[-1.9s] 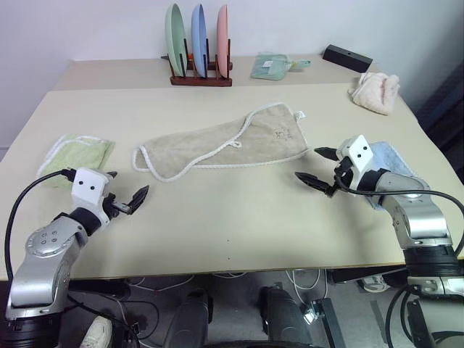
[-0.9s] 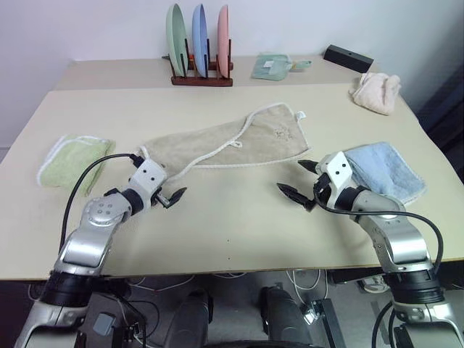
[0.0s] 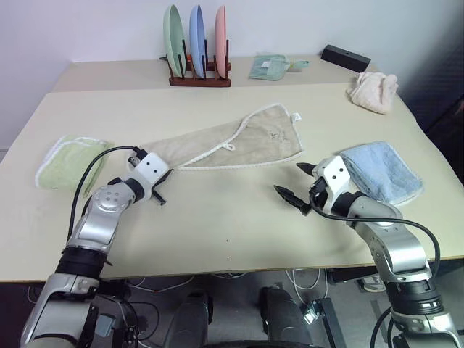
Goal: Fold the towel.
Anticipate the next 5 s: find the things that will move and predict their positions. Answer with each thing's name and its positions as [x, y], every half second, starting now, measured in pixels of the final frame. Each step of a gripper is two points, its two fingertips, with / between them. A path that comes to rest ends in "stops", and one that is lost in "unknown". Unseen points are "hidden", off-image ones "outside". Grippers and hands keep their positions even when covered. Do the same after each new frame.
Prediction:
beige towel with white trim: [223, 146] [212, 159] [210, 162] [210, 162] [206, 167] [202, 173] [200, 175] [215, 168] [217, 71] [217, 79] [219, 121]
left gripper: [167, 166]/[173, 169] [160, 193]/[167, 202] [144, 197]/[161, 216] [147, 199]/[153, 204] [133, 204]/[138, 208] [118, 208]/[122, 213] [115, 209]/[119, 214] [122, 181]/[126, 185] [101, 51]/[105, 55] [105, 71]/[108, 74] [116, 113]/[119, 116]
right gripper: [296, 164]/[273, 186] [289, 162]/[268, 186] [286, 162]/[265, 185] [284, 165]/[265, 188] [278, 153]/[266, 178] [273, 141]/[267, 169] [267, 134]/[268, 154] [280, 131]/[282, 139] [331, 29]/[331, 34] [329, 49]/[329, 55] [321, 95]/[320, 100]

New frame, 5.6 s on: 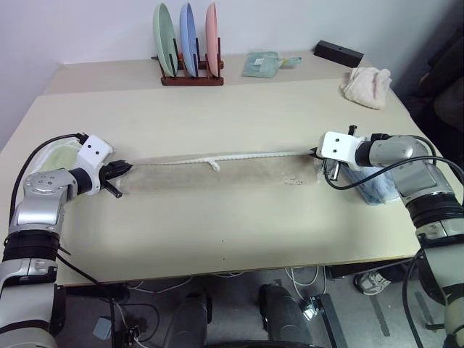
beige towel with white trim: [220, 171] [220, 171] [219, 169] [219, 169] [219, 169] [241, 171] [242, 172] [226, 174] stops
left gripper: [129, 163]/[133, 165] [121, 158]/[133, 161] [110, 149]/[133, 154] [139, 148]/[162, 159] [197, 171]/[215, 191] [217, 180]/[234, 203] [217, 176]/[234, 197] [216, 175]/[233, 196] [211, 179]/[229, 200] [206, 183]/[224, 203] [197, 185]/[213, 201]
right gripper: [310, 149]/[309, 154] [317, 147]/[309, 159] [327, 141]/[310, 162] [323, 154]/[304, 172] [313, 166]/[304, 173] [332, 174]/[328, 177] [309, 165]/[306, 169] [254, 175]/[250, 181] [256, 172]/[253, 177] [258, 169]/[255, 173] [255, 167]/[251, 176]

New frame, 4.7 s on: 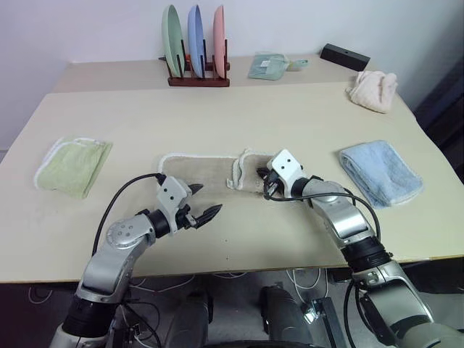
beige towel with white trim: [225, 173] [225, 173] [225, 173] [208, 169] [195, 166] [213, 171] [213, 173] [214, 173] [214, 173] [214, 173] [256, 169]
left gripper: [204, 185]/[223, 204] [191, 183]/[204, 196] [177, 177]/[183, 183] [148, 163]/[154, 170] [166, 151]/[170, 154] [233, 171]/[241, 178] [214, 163]/[223, 172] [191, 153]/[194, 156] [189, 165]/[192, 168] [187, 177]/[190, 180] [204, 185]/[207, 187]
right gripper: [258, 168]/[256, 172] [252, 165]/[246, 180] [244, 159]/[235, 189] [244, 161]/[233, 196] [263, 161]/[251, 193] [282, 156]/[268, 185] [271, 149]/[261, 169] [251, 144]/[245, 150] [254, 155]/[241, 161] [257, 166]/[237, 173] [289, 167]/[271, 173]

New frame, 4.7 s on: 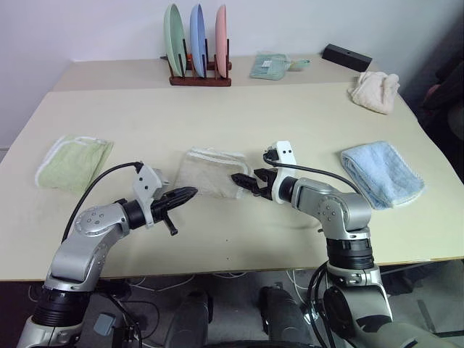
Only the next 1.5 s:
beige towel with white trim: [214, 173] [284, 166] [353, 159] [382, 166]
left gripper: [195, 188]/[198, 191] [211, 182]/[213, 185] [226, 177]/[229, 180] [233, 175]/[235, 178]
right gripper: [253, 170]/[231, 175] [313, 165]/[298, 171] [373, 160]/[365, 166] [399, 178]/[386, 186]

